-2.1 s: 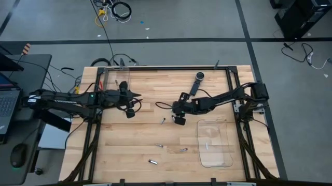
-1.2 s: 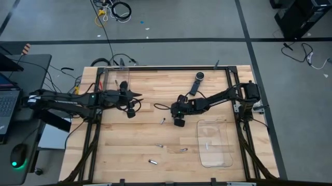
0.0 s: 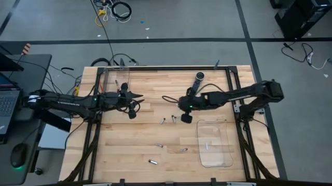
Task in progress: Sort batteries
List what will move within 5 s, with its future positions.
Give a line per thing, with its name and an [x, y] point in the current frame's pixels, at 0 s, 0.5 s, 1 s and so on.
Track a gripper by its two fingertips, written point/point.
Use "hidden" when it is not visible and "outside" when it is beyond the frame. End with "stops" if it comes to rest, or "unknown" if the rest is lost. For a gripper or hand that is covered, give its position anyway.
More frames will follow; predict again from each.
robot's left gripper: [143, 96]/[144, 100] [143, 96]/[144, 100] [143, 96]/[144, 100] [143, 96]/[144, 100] [143, 96]/[144, 100] [147, 102]/[147, 106] [156, 114]/[156, 117] [160, 116]/[160, 120] [161, 120]/[162, 123] stops
robot's right gripper: [179, 107]/[179, 106] [196, 126]/[196, 125] [209, 137]/[209, 137] [206, 136]/[206, 135] [205, 137]/[205, 134] [206, 134]/[206, 131] [200, 124]/[201, 123] [201, 122]/[201, 120] [200, 120]/[201, 119] stops

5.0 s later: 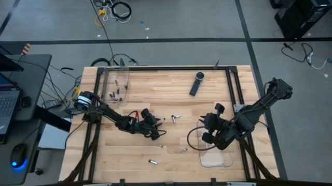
dark gray battery: [163, 121] [163, 121] [163, 121] [163, 121] [162, 121] [163, 121] [165, 122] [167, 124] [169, 126] [170, 123] [177, 121]
robot's left gripper: [161, 120]/[162, 123] [161, 120]/[163, 123] [161, 119]/[163, 124] [161, 119]/[164, 124] [160, 119]/[162, 123] [161, 121]/[161, 121] [162, 121]/[162, 122] [165, 120]/[165, 121] [167, 127]/[167, 127] [166, 121]/[166, 121] [173, 121]/[173, 121]
robot's right gripper: [200, 120]/[201, 118] [199, 119]/[200, 117] [199, 118]/[200, 116] [199, 118]/[200, 116] [199, 118]/[200, 116] [198, 119]/[199, 117] [197, 121]/[197, 119] [191, 124]/[192, 122] [182, 127]/[182, 124] [181, 128]/[181, 123] [179, 126]/[180, 118]

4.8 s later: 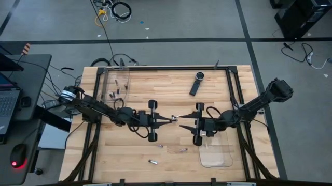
dark gray battery: [174, 120] [183, 123] [183, 123] [184, 124] [191, 127] [197, 131] hidden hidden hidden hidden hidden
robot's left gripper: [171, 120]/[171, 120] [179, 122]/[179, 123] [180, 123]/[180, 123] [180, 121]/[180, 125] [178, 115]/[179, 123] [167, 110]/[169, 117] [162, 107]/[164, 114] [161, 108]/[162, 115] [158, 121]/[157, 128] [156, 133]/[153, 139] [156, 139]/[154, 145]
robot's right gripper: [179, 125]/[180, 118] [180, 126]/[180, 118] [180, 126]/[180, 121] [179, 125]/[179, 123] [185, 117]/[185, 116] [194, 127]/[195, 126] [214, 139]/[214, 139] [214, 137]/[215, 135] [212, 138]/[213, 136] [196, 134]/[197, 132] [187, 130]/[188, 127]

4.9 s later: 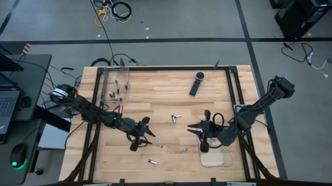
slim silver battery: [160, 146] [160, 146] [160, 145] [160, 145] [161, 145] [165, 142] [167, 139] [167, 136] [167, 136] [168, 136] [170, 133]
robot's left gripper: [155, 137]/[153, 144] [160, 143]/[158, 149] [161, 143]/[159, 149] [159, 144]/[159, 145] [159, 144]/[159, 144] [164, 141]/[164, 141] [166, 137]/[166, 138] [166, 135]/[166, 136] [166, 135]/[166, 135] [166, 135]/[166, 135] [167, 129]/[167, 134]
robot's right gripper: [188, 130]/[188, 127] [187, 130]/[188, 127] [187, 130]/[187, 127] [187, 130]/[187, 127] [187, 130]/[187, 127] [178, 133]/[179, 130] [170, 141]/[170, 138] [169, 143]/[169, 137] [165, 140]/[165, 133] [165, 137]/[165, 136] [167, 135]/[167, 134]

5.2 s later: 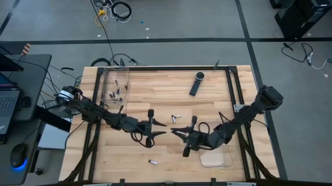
slim silver battery: [172, 130] [195, 136] hidden hidden hidden hidden [202, 153] stops
robot's left gripper: [167, 126]/[167, 132] [167, 126]/[166, 131] [167, 124]/[167, 130] [166, 124]/[166, 130] [158, 139]/[156, 144] [149, 154]/[146, 159] [152, 159]/[149, 164] [153, 160]/[150, 165] [153, 158]/[150, 162] [154, 155]/[152, 159] [154, 157]/[153, 159]
robot's right gripper: [171, 131]/[172, 130] [193, 138]/[193, 137] [212, 144]/[212, 144] [209, 148]/[210, 147] [205, 147]/[205, 145] [195, 142]/[195, 140] stops

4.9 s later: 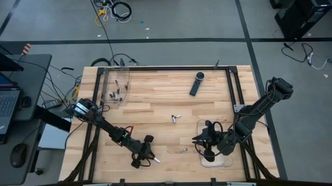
silver battery with black end: [156, 160] [158, 152] [160, 145] [162, 138] [160, 125] [163, 128] [168, 130] [170, 130] [170, 130] [170, 131] [179, 129]
robot's left gripper: [154, 156]/[153, 159] [154, 158]/[153, 159] [156, 154]/[156, 155] [160, 137]/[160, 138] [157, 123]/[158, 125] [160, 126]/[160, 127] [166, 129]/[166, 130] [167, 128]/[167, 129] [167, 128]/[167, 129] [167, 127]/[167, 130] [165, 125]/[166, 131]
robot's right gripper: [193, 143]/[193, 140] [192, 143]/[192, 141] [189, 145]/[189, 143] [185, 140]/[185, 138] [175, 133]/[176, 130] [172, 135]/[173, 129] [170, 135]/[171, 127] [170, 135]/[171, 129] [171, 133]/[171, 130] [171, 132]/[171, 131] [178, 130]/[179, 128]

